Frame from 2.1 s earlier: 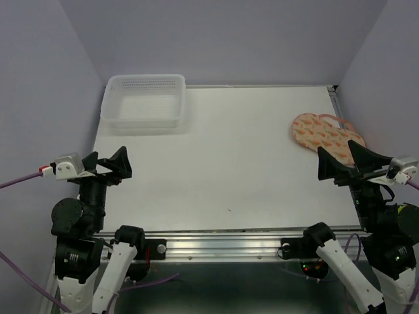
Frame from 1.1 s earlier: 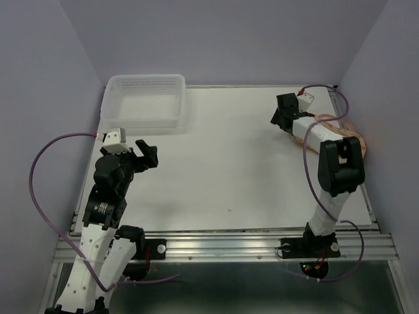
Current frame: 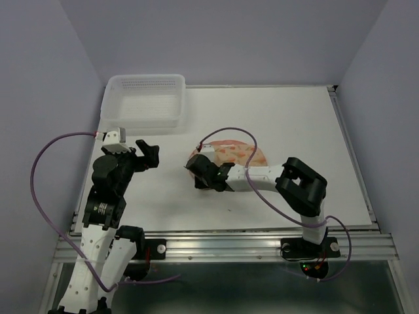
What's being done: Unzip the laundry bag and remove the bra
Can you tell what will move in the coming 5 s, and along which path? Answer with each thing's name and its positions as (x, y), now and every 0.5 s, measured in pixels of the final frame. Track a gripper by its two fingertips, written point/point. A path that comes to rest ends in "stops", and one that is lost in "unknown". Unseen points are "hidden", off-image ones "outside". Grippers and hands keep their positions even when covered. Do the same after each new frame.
orange patterned mesh laundry bag: (228, 162) (226, 174) (226, 174) (226, 173) (228, 169) (228, 169) (228, 169) (228, 164) (230, 157) (233, 154) (233, 154)
robot's left gripper: (136, 148)/(158, 146) (141, 149)/(161, 145) (185, 165)/(202, 161) (202, 163)/(218, 158) (200, 153)/(216, 147) (201, 181)/(216, 173) (213, 181)/(220, 177) (219, 172)/(219, 172) (225, 154)/(225, 154) stops
robot's right gripper: (198, 179)/(200, 179) (208, 141)/(229, 142) (251, 169)/(269, 174) (244, 179)/(261, 183) (242, 176)/(258, 180) (241, 176)/(257, 180) (240, 175)/(257, 179) (245, 173)/(262, 175) (250, 168)/(264, 168) (233, 183)/(241, 180) (235, 186)/(240, 185)

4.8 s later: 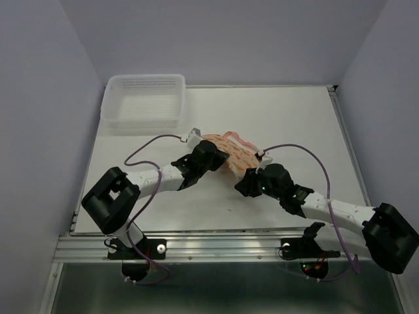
orange patterned mesh laundry bag: (232, 154) (234, 154) (234, 153) (235, 153) (236, 154) (215, 151) (214, 154) (215, 158) stops
robot's left gripper: (228, 155)/(228, 155) (228, 154)/(228, 154) (228, 154)/(228, 154) (228, 154)/(228, 154) (226, 157)/(226, 157) (197, 157)/(197, 157) (205, 156)/(205, 156) (205, 159)/(205, 159) stops
robot's right gripper: (235, 186)/(240, 184) (234, 179)/(240, 178) (234, 175)/(240, 174) (238, 171)/(239, 171) (247, 175)/(247, 175) (251, 188)/(251, 188) (230, 194)/(243, 189) (221, 188)/(231, 183) (221, 189)/(226, 187) stops

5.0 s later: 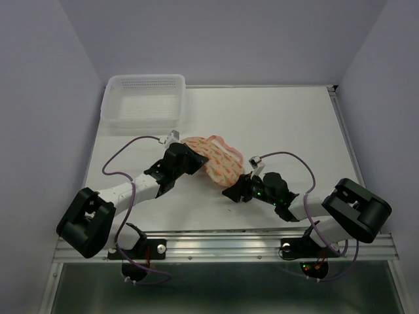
orange patterned mesh laundry bag: (215, 160) (215, 160) (218, 159) (234, 159) (227, 155) (223, 154) (223, 154) (237, 158) (246, 167) (244, 165) (246, 168)
robot's left gripper: (207, 159)/(207, 159) (208, 159)/(208, 159) (207, 161)/(207, 161) (218, 158)/(219, 157) (200, 159)/(216, 151) (203, 185)/(215, 176) (211, 175)/(211, 175) (207, 165)/(207, 165) (194, 163)/(210, 155) (205, 178)/(216, 172) (215, 172)/(215, 172)
robot's right gripper: (222, 191)/(229, 188) (224, 188)/(226, 187) (235, 184)/(235, 184) (243, 193)/(243, 193) (229, 191)/(229, 191) (216, 190)/(216, 190) (223, 188)/(223, 188) (231, 193)/(231, 193) (219, 192)/(219, 192) (212, 188)/(212, 188) (222, 188)/(222, 188)

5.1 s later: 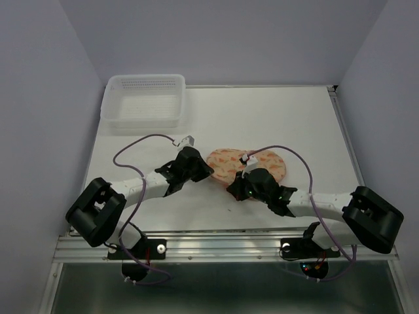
orange patterned mesh laundry bag: (246, 169) (232, 167) (223, 164) (221, 164) (213, 159) (222, 157) (222, 151) (223, 153) (234, 155) (240, 158) (239, 158)
robot's left gripper: (212, 170)/(212, 170) (196, 152)/(205, 148) (193, 175)/(208, 167) (206, 177)/(211, 174) (204, 164)/(204, 164) (205, 154)/(218, 148) (197, 168)/(210, 160) (209, 175)/(209, 175) (209, 168)/(209, 168) (201, 158)/(216, 152) (201, 180)/(215, 174)
robot's right gripper: (227, 189)/(227, 189) (224, 189)/(224, 189) (212, 185)/(212, 185) (210, 185)/(210, 185) (224, 188)/(224, 188) (227, 194)/(227, 194) (210, 187)/(210, 187) (211, 189)/(211, 189) (231, 194)/(231, 194) (223, 193)/(223, 193) (211, 188)/(211, 188)

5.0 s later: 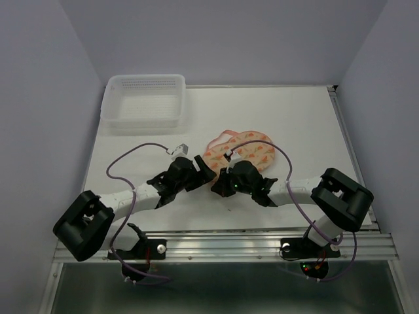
orange patterned mesh laundry bag: (238, 158) (249, 162) (247, 166) (233, 167) (231, 167) (224, 170) (232, 175) stops
robot's left gripper: (201, 180)/(215, 174) (217, 175)/(217, 175) (215, 177)/(215, 177) (196, 187)/(212, 180) (196, 137)/(215, 133) (200, 167)/(215, 164) (198, 171)/(214, 166) (164, 144)/(183, 136) (142, 149)/(163, 142) stops
robot's right gripper: (211, 188)/(211, 188) (218, 190)/(218, 190) (229, 193)/(229, 193) (227, 190)/(241, 186) (247, 173)/(262, 174) (237, 161)/(252, 162) (226, 146)/(240, 144) (212, 169)/(217, 167) (214, 181)/(218, 179) (209, 181)/(212, 179) (212, 179)/(212, 179)

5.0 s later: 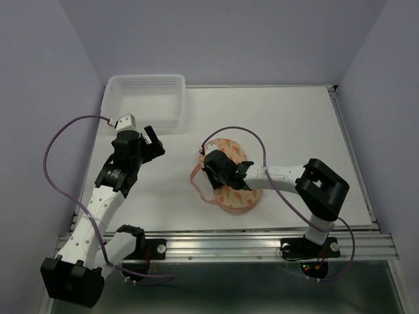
orange patterned mesh laundry bag: (230, 175) (231, 169) (247, 168) (247, 168) (248, 168) (249, 165) (250, 162) (245, 165) (245, 168) stops
beige bra: hidden (230, 171) (230, 171) (230, 171) (232, 171) (238, 169) (241, 164) (233, 169) (230, 175) stops
robot's left gripper: (140, 151)/(161, 143) (140, 151)/(161, 143) (162, 156)/(182, 151) (215, 177)/(233, 176) (225, 183)/(239, 182) (233, 182)/(234, 182) (238, 166)/(238, 166) (228, 175)/(228, 175) (222, 186)/(230, 185) (226, 185)/(233, 185) (233, 173)/(233, 173)
robot's right gripper: (212, 179)/(212, 179) (259, 132)/(259, 132) (274, 134)/(297, 140) (271, 151)/(292, 156) (269, 154)/(289, 158) (269, 156)/(288, 160) (275, 152)/(294, 157) (261, 162)/(279, 164) (253, 174)/(270, 176) (253, 174)/(270, 176) (255, 172)/(272, 173)

